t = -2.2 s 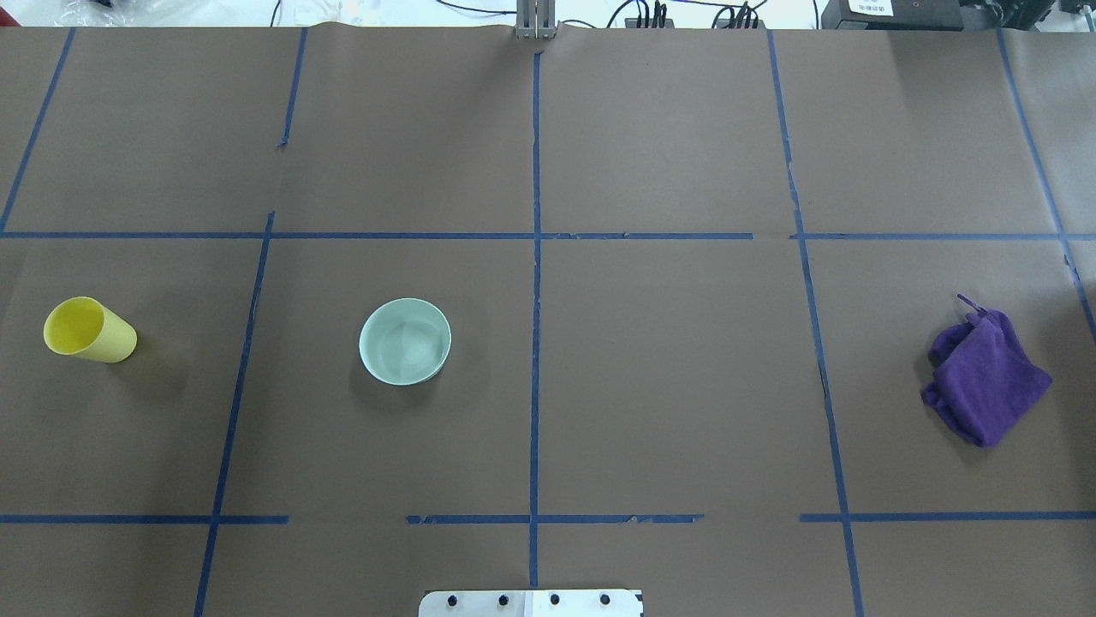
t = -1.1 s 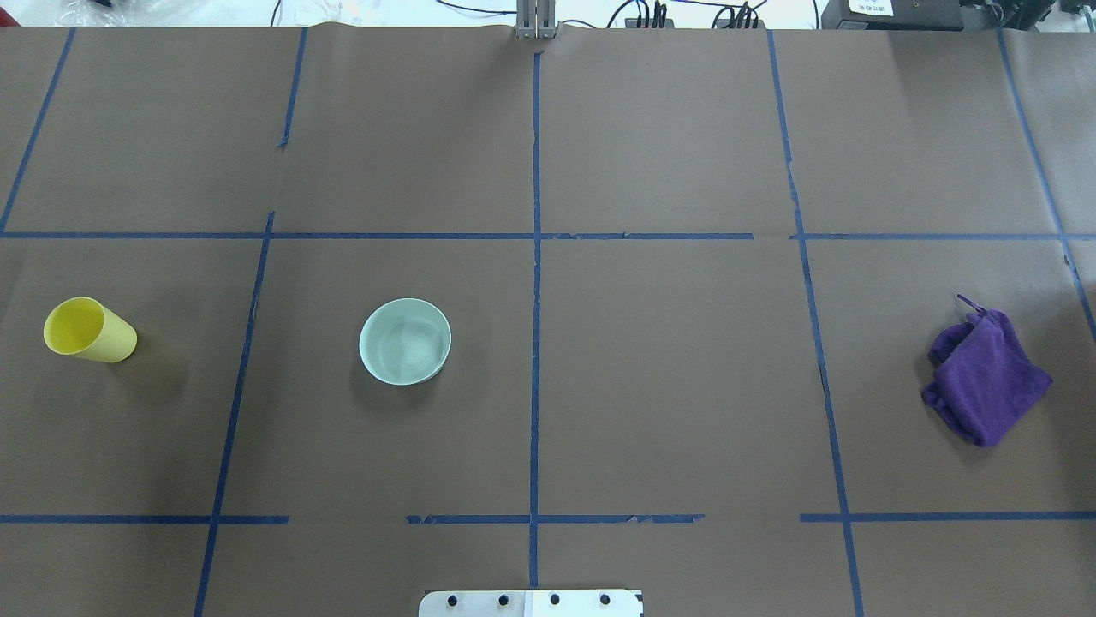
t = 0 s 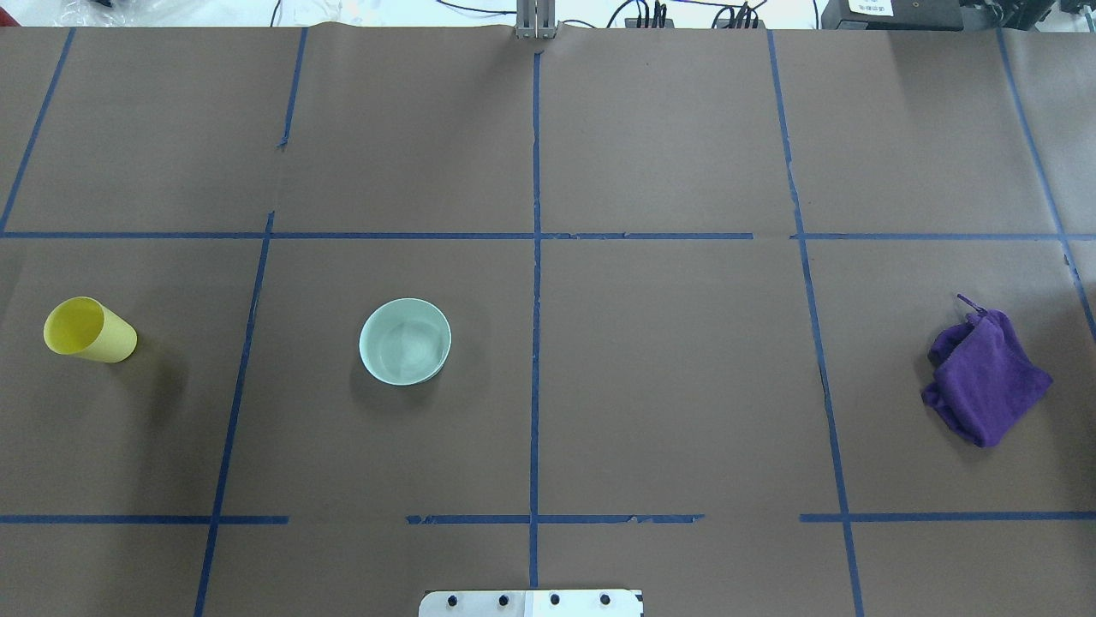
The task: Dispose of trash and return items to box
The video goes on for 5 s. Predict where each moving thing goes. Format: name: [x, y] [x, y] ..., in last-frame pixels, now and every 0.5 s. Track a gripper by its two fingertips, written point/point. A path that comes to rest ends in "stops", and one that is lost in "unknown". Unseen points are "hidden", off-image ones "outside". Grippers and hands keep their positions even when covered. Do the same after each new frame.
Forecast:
yellow cup: [89, 329] [89, 329] [89, 329] [90, 329] [47, 329] [9, 329] hidden hidden hidden hidden hidden
left gripper: outside [38, 288]/[40, 277] [51, 314]/[53, 304] [68, 334]/[70, 324] outside outside outside outside outside outside outside

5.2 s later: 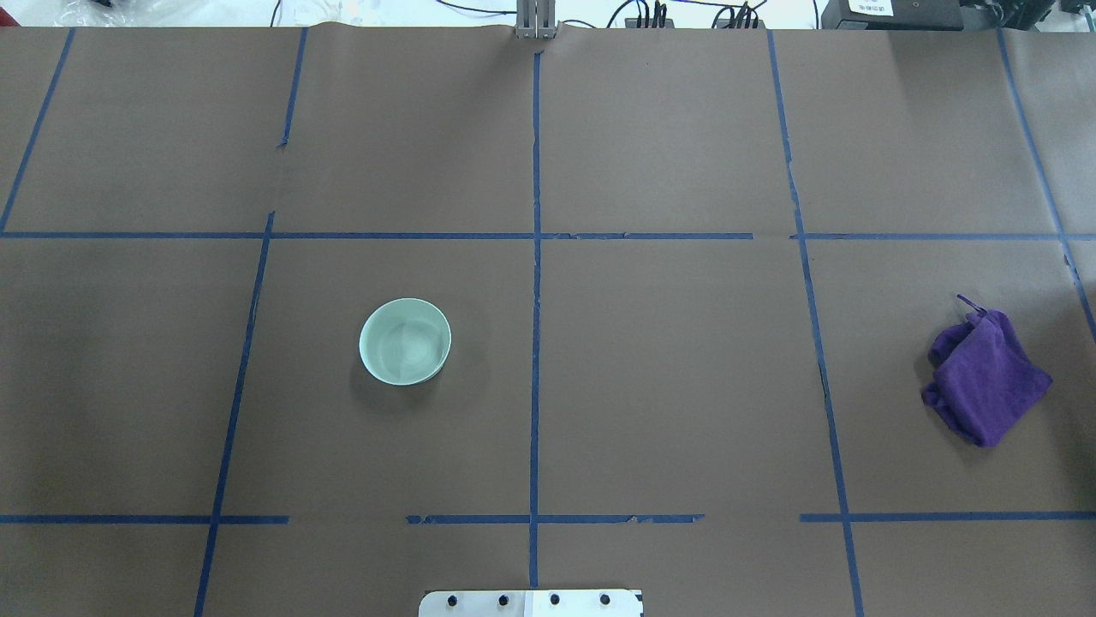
right gripper: outside outside [964, 329]/[961, 313] [951, 378]/[945, 361] [955, 402]/[950, 386] [981, 393]/[978, 378] outside outside outside outside outside

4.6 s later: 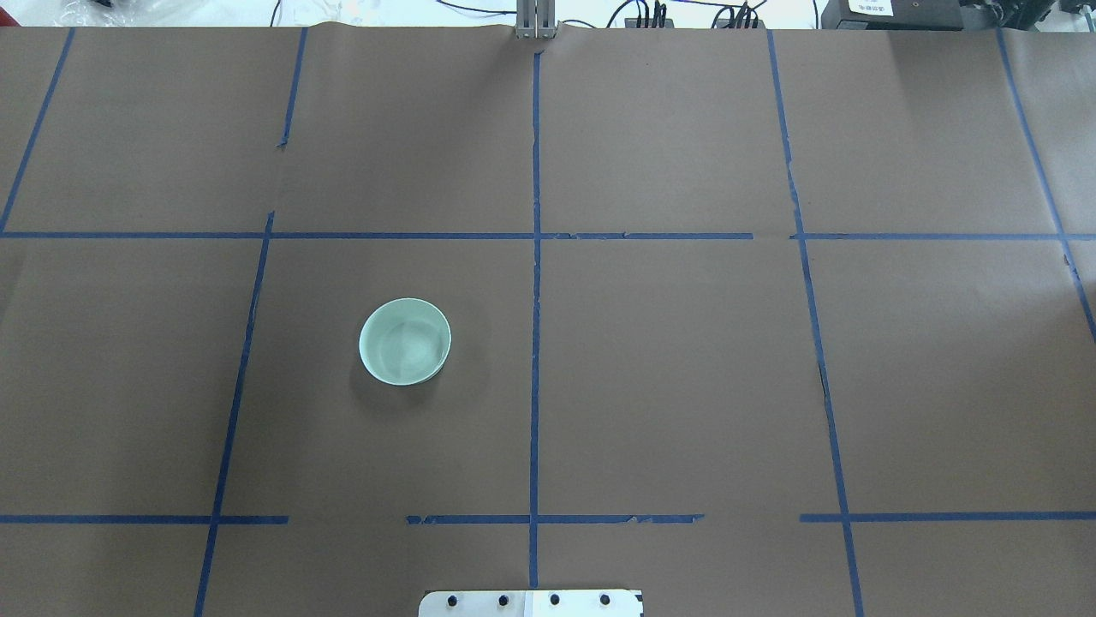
pale green bowl: [404, 341] [404, 341] [407, 342] [410, 343] [413, 344] [262, 286] [97, 222] hidden hidden hidden hidden
left gripper: outside [245, 264]/[247, 250] [290, 289]/[291, 275] [339, 316]/[340, 303] [388, 344]/[388, 330] [229, 280]/[232, 267] [51, 207]/[57, 195] outside outside outside outside

